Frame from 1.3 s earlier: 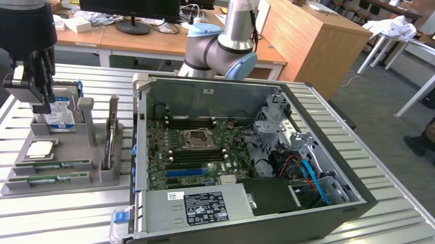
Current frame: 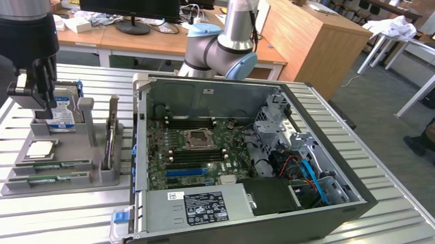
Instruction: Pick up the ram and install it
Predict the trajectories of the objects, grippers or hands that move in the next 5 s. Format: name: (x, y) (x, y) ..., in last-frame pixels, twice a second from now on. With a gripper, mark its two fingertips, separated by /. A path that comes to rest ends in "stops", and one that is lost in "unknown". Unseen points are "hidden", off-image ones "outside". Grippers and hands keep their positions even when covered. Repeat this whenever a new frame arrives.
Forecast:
gripper: (50, 108)/(46, 118) (50, 110)/(47, 120) (51, 113)/(48, 123) (52, 115)/(49, 125) (53, 117)/(49, 127) (53, 119)/(50, 128) (53, 120)/(50, 130) (54, 122)/(51, 132) stops

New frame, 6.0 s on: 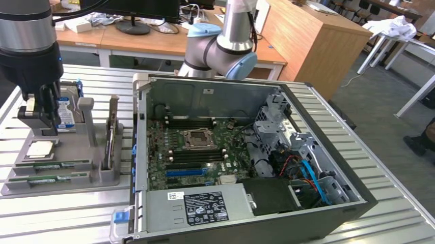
gripper: (54, 125)/(51, 135) (54, 125)/(51, 135) (53, 127)/(50, 137) (52, 129)/(49, 140) (51, 132)/(48, 142) (50, 134)/(47, 144) (49, 136)/(46, 147) (49, 137)/(46, 147) (49, 137)/(46, 148) (50, 139)/(47, 150) (51, 141)/(47, 152)

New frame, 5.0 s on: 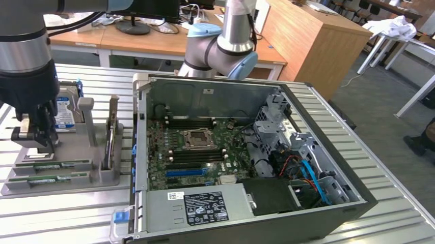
gripper: (51, 141)/(47, 152) (52, 144)/(49, 154) (53, 146)/(49, 157) (53, 148)/(50, 159) (54, 150)/(51, 161) (55, 152)/(52, 163) (55, 154)/(52, 165) (56, 156)/(53, 167) (57, 158)/(54, 168) stops

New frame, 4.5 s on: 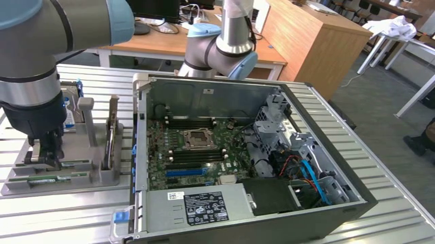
gripper: (57, 159)/(54, 170) (57, 160)/(54, 170) (57, 161)/(54, 171) (57, 161)/(54, 172) (57, 163)/(55, 174) (58, 165)/(55, 176) (59, 167)/(56, 177) (59, 168)/(57, 179) stops

